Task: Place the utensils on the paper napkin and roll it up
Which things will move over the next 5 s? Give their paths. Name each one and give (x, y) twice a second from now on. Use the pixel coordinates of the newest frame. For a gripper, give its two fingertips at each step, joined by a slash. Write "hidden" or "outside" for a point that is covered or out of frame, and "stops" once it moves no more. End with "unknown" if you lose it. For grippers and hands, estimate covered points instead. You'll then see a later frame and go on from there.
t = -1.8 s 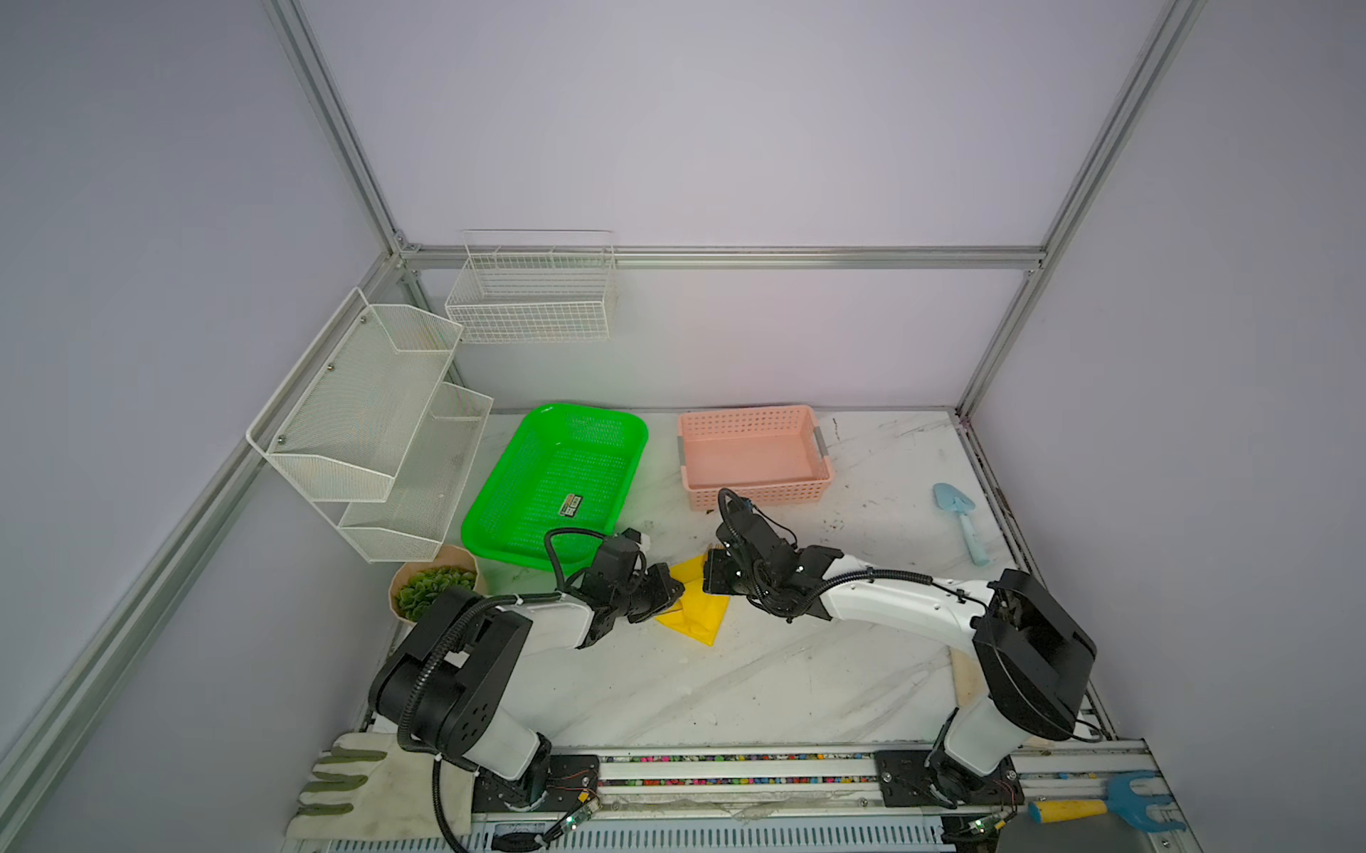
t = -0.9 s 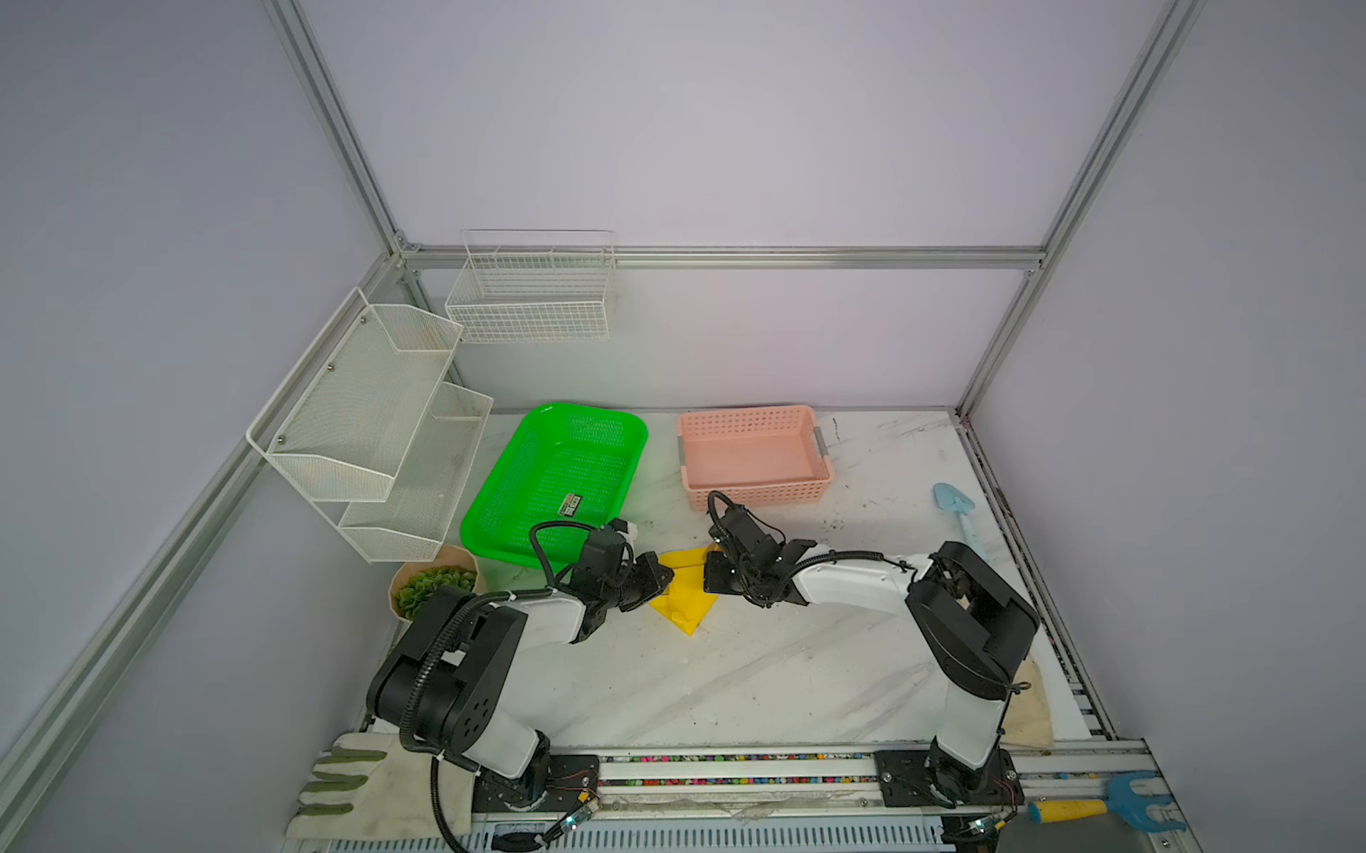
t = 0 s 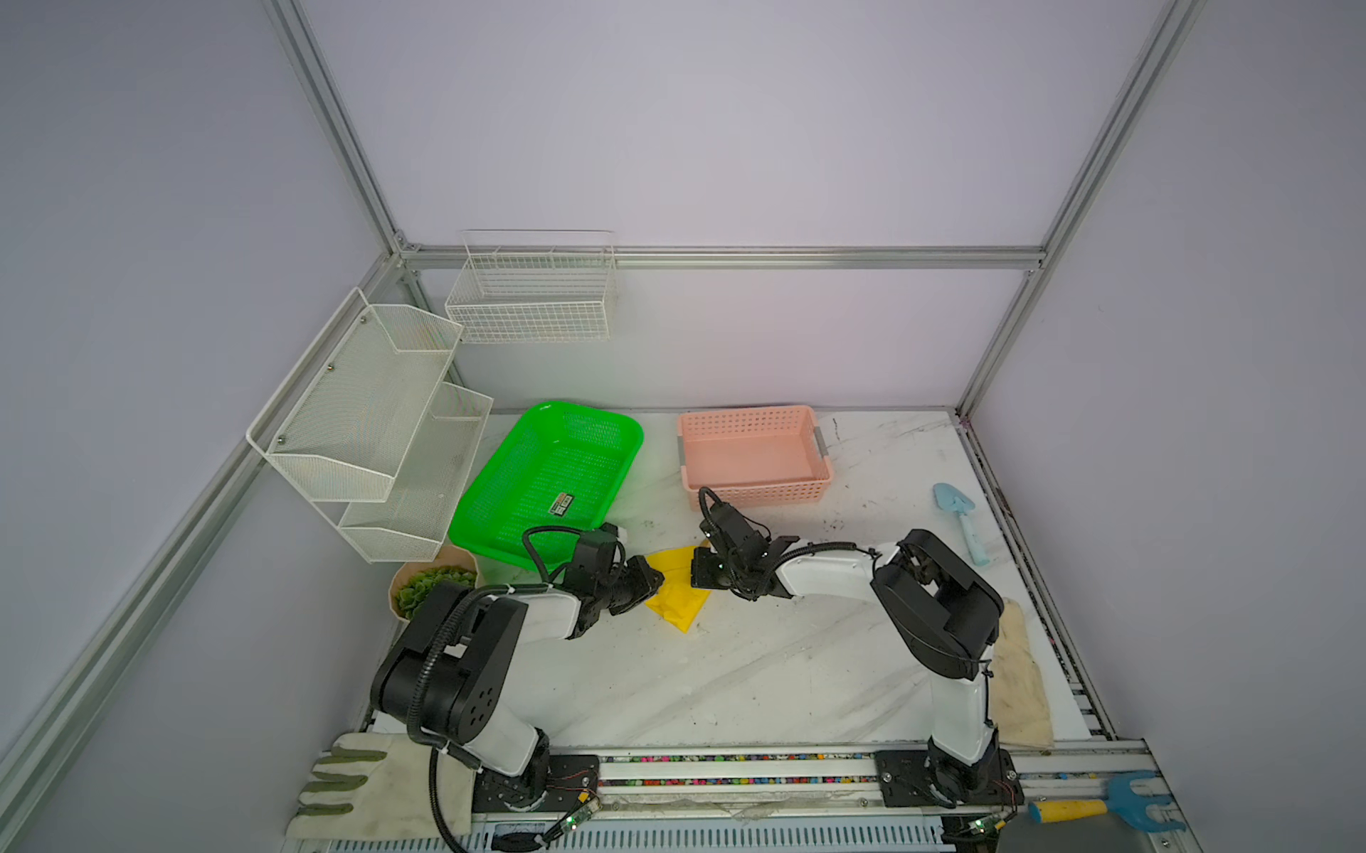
robot's left gripper: (659, 580)/(663, 577) (640, 551)/(652, 544) (626, 563)/(641, 555) (626, 555)/(641, 548) (627, 555)/(642, 547) (627, 561)/(645, 552) (631, 568)/(647, 560) (645, 565)/(651, 563) (653, 554)/(654, 553) (674, 550)/(675, 550) (667, 582)/(668, 581)

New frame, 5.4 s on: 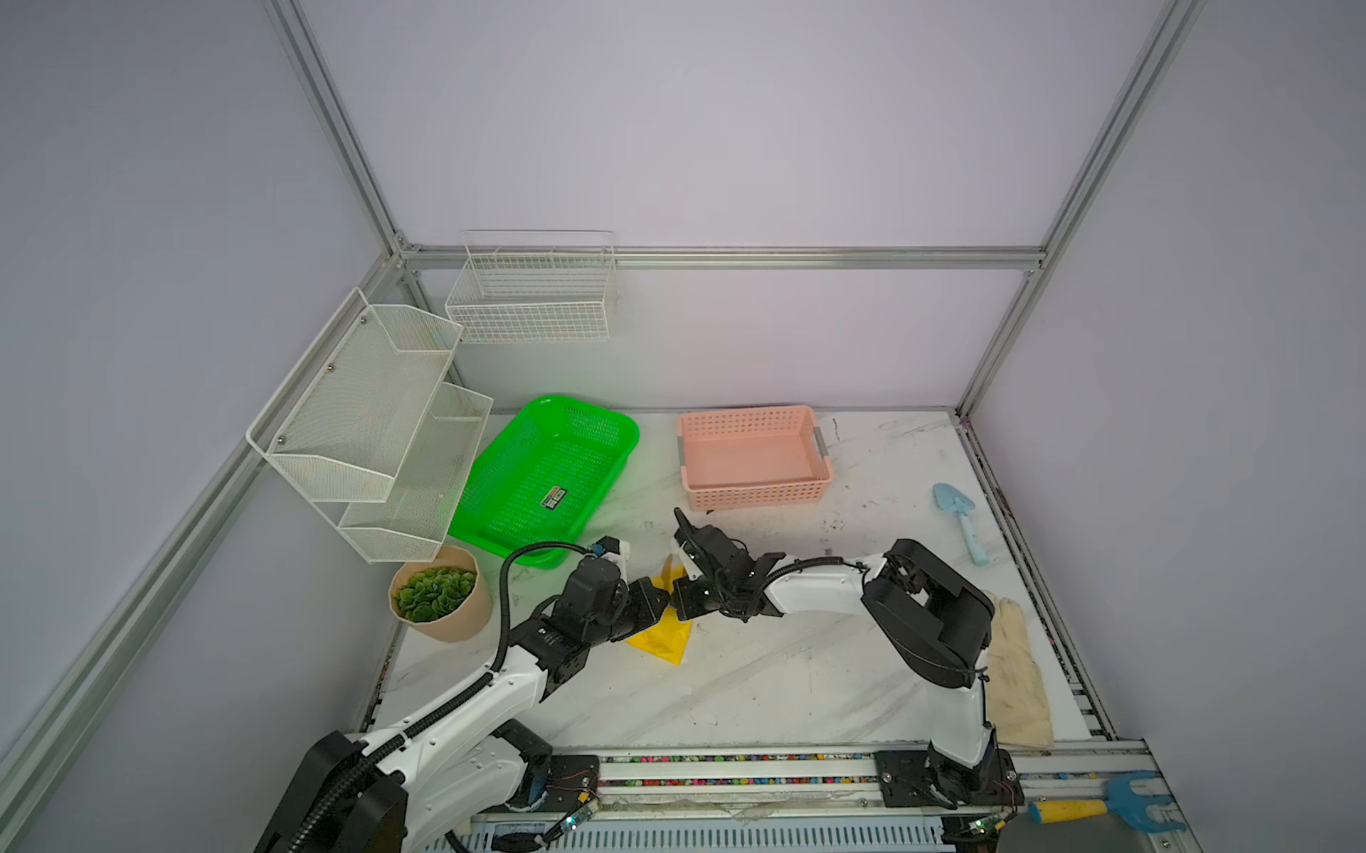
robot's left gripper: (667, 596)/(668, 595) (601, 620)/(618, 607) (595, 629)/(612, 615) (611, 611)/(617, 607) (634, 595)/(635, 594) (670, 593)/(670, 593) (676, 606)/(677, 605) (671, 612)/(671, 611) (668, 619)/(668, 618) (670, 611)/(671, 610) (621, 607)/(642, 589)
robot's right gripper: (671, 603)/(673, 602) (671, 609)/(673, 608) (671, 609)/(674, 608) (672, 609)/(674, 608) (671, 608)/(673, 608) (670, 608)/(672, 607) (669, 609)/(674, 608) (676, 603)/(687, 601) (718, 573)/(731, 574) (691, 601)/(711, 599) (678, 623)/(700, 619)

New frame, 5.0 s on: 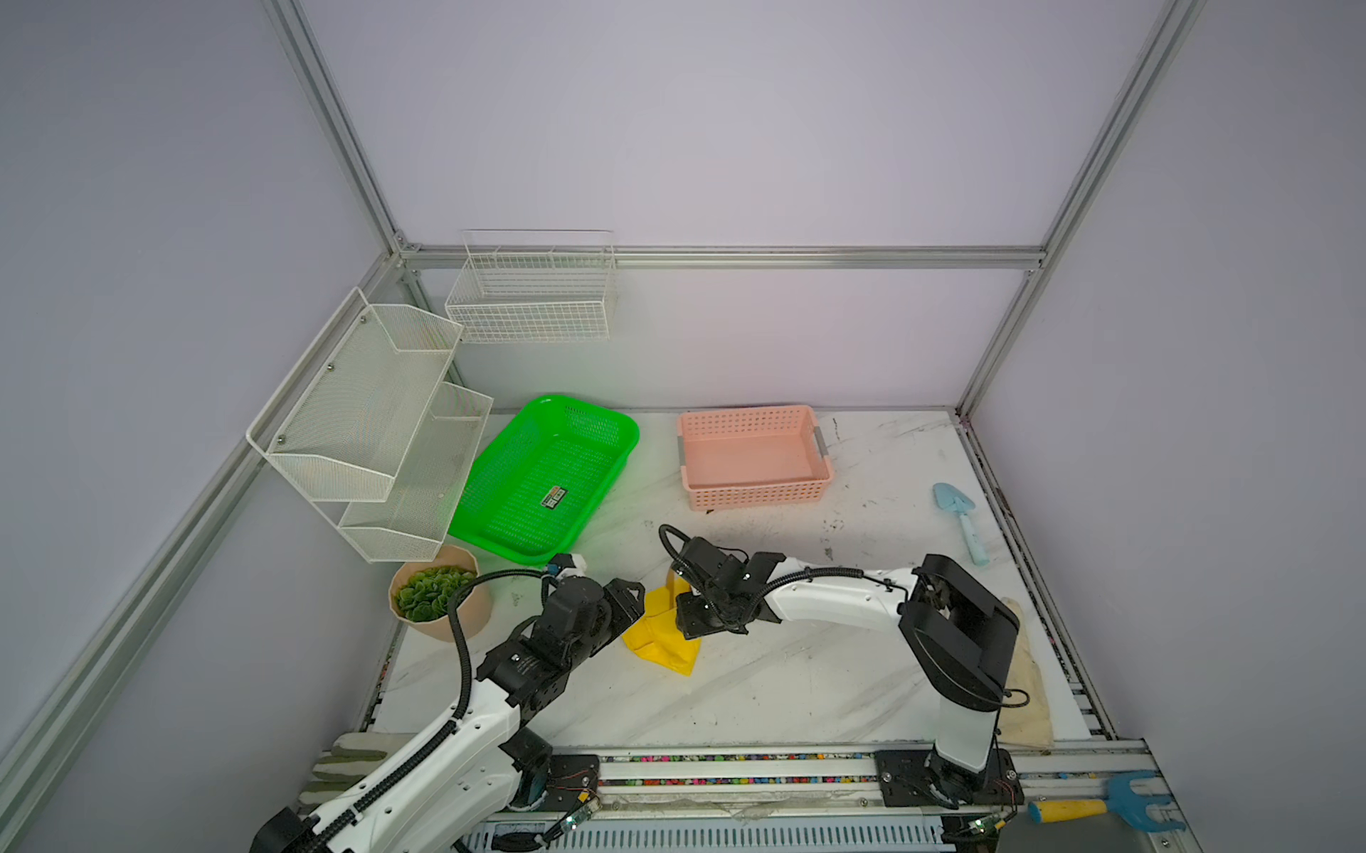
robot's left gripper: (621, 607)/(642, 588) (649, 597)/(660, 590) (669, 590)/(677, 585) (666, 592)/(674, 587) (668, 597)/(676, 592) (680, 596)/(687, 592) (683, 594)/(689, 591) (651, 569)/(660, 562) (620, 582)/(629, 574) (621, 592)/(630, 586) (608, 627)/(623, 614)
robot's right gripper: (678, 623)/(699, 618) (680, 620)/(698, 617) (681, 620)/(698, 617) (681, 619)/(698, 616) (682, 620)/(699, 617) (681, 621)/(699, 618) (681, 622)/(699, 618) (676, 608)/(694, 606) (676, 607)/(693, 604) (674, 589)/(688, 587) (704, 616)/(717, 614)

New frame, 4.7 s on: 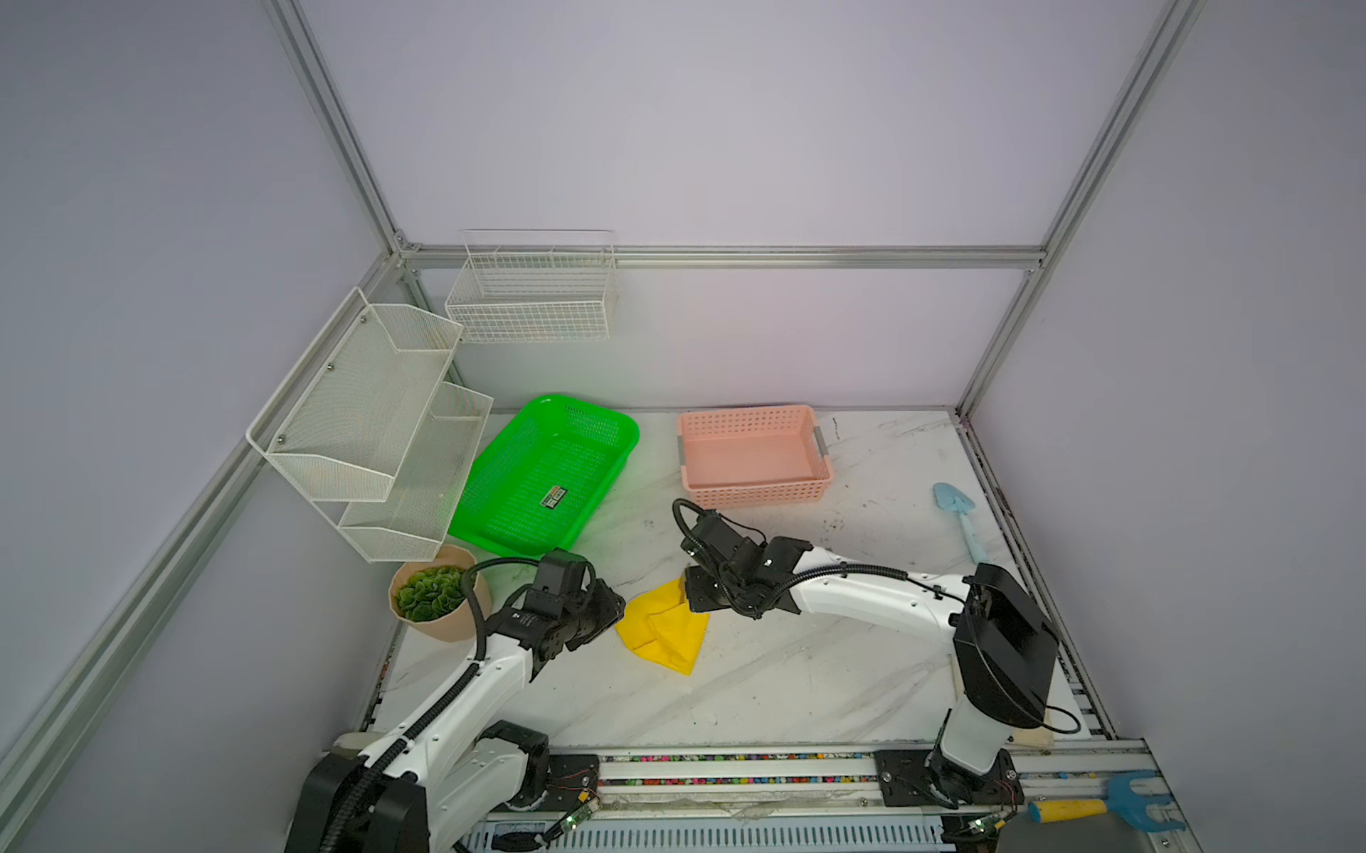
yellow paper napkin: (664, 627) (664, 627) (664, 627) (665, 626) (668, 625) (674, 626) (681, 627) (684, 627) (689, 627) (695, 627) (702, 630)
robot's left gripper: (610, 613)/(623, 602) (607, 631)/(623, 617) (616, 626)/(623, 619) (622, 612)/(623, 611) (639, 615)/(639, 614) (657, 602)/(658, 602) (686, 601)/(686, 601) (693, 619)/(693, 619) (700, 630)/(701, 629) (715, 635)/(715, 635) (722, 644)/(722, 644)
robot's right gripper: (691, 591)/(702, 590) (698, 617)/(712, 615) (693, 617)/(707, 615) (692, 618)/(705, 616) (691, 619)/(703, 617) (689, 619)/(701, 617) (689, 623)/(701, 621) (692, 622)/(707, 620) (710, 590)/(728, 590) stops

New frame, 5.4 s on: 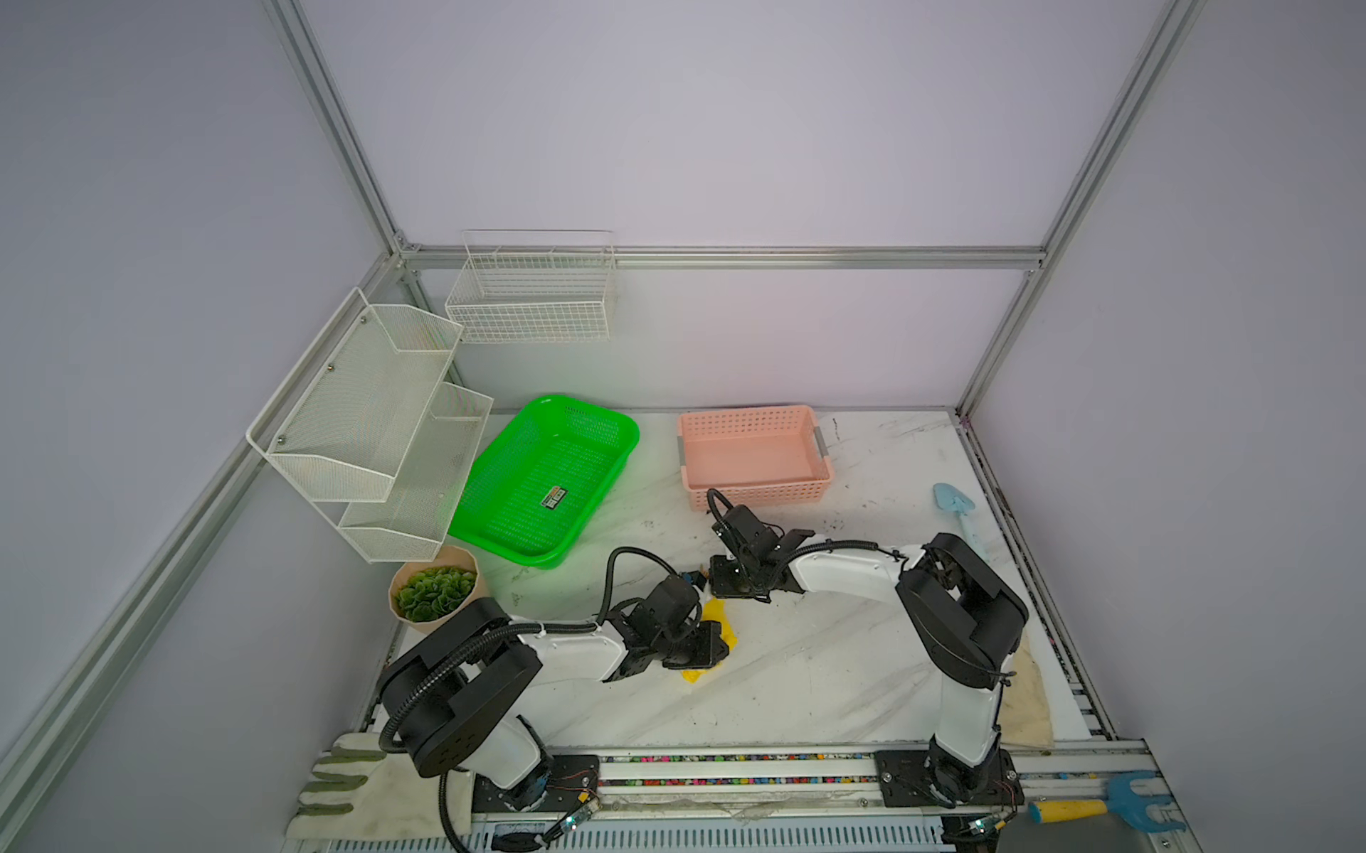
robot's left gripper: (727, 653)/(727, 653) (731, 653)/(732, 653) (734, 653)/(735, 653) (734, 653)/(735, 653) (721, 654)/(738, 653) (685, 626)/(706, 623) (676, 640)/(696, 639) (684, 639)/(702, 638) (678, 634)/(698, 632) (664, 657)/(685, 657) (670, 662)/(691, 663)
robot's right gripper: (709, 585)/(721, 585) (714, 584)/(728, 585) (723, 587)/(729, 587) (722, 614)/(727, 614) stops

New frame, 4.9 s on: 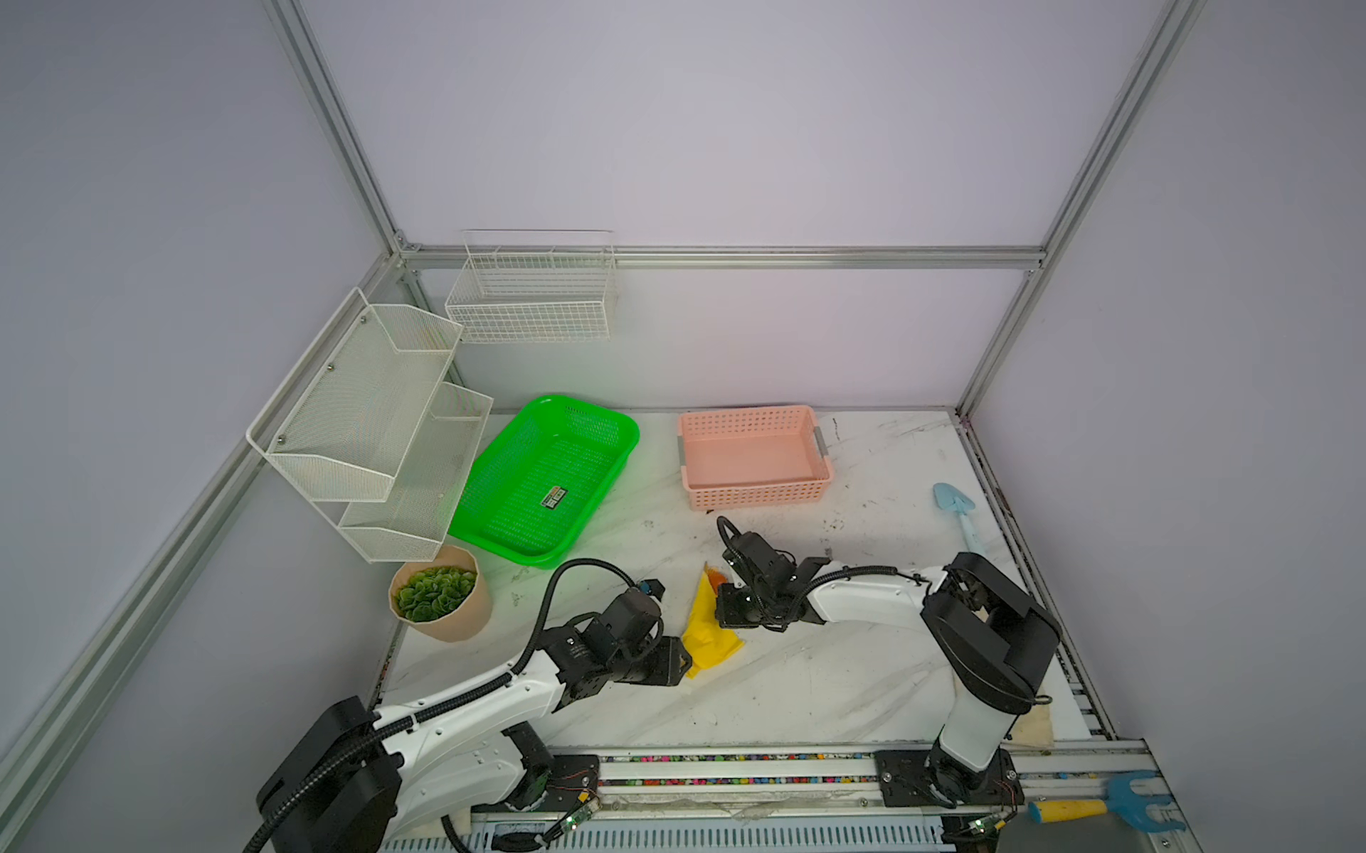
robot's left gripper: (669, 662)/(690, 662) (678, 659)/(691, 659) (679, 663)/(686, 663) (682, 663)/(684, 663) (683, 662)/(686, 662) (656, 656)/(675, 656) (675, 600)/(694, 598) (692, 611)/(710, 609) stops

